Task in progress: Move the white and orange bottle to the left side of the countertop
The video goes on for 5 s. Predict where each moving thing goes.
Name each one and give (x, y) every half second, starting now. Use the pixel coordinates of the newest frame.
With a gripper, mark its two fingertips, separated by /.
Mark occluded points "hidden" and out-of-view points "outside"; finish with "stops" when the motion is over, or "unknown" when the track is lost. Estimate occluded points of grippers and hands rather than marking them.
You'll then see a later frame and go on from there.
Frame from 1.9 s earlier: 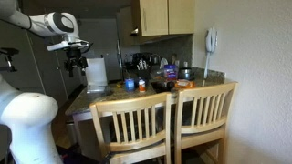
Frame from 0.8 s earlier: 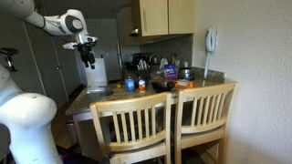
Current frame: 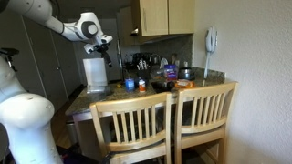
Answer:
gripper: (111, 66)/(108, 63) (145, 61)/(143, 55) (162, 61)/(161, 54) (158, 62)/(157, 56) (151, 66)/(149, 60) (143, 72)/(141, 66) (142, 74)/(140, 69) (144, 79)/(141, 75) (144, 79)/(141, 75) (143, 79)/(141, 75) (144, 85)/(142, 81)

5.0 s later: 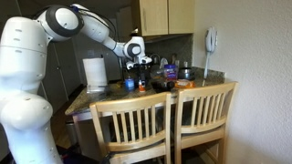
white and orange bottle: (142, 85) (142, 85) (142, 85) (146, 64) (126, 56) (118, 62) (111, 70) (107, 77) (107, 83) (109, 88) (110, 90)
gripper: (144, 85)/(142, 81) (144, 85)/(142, 82) (144, 85)/(142, 83) (148, 64)/(146, 61) (129, 54)/(127, 51) (115, 65)/(112, 64) (113, 70)/(109, 71) (109, 74)/(105, 74) (111, 82)/(107, 81) (112, 87)/(109, 85) (113, 89)/(110, 85)

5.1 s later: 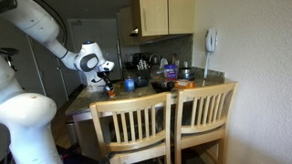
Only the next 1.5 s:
white and orange bottle: (110, 90) (106, 93) (102, 95) (98, 98)
gripper: (112, 89)/(109, 86) (100, 96)/(98, 93) (95, 88)/(94, 84) (95, 65)/(95, 60)

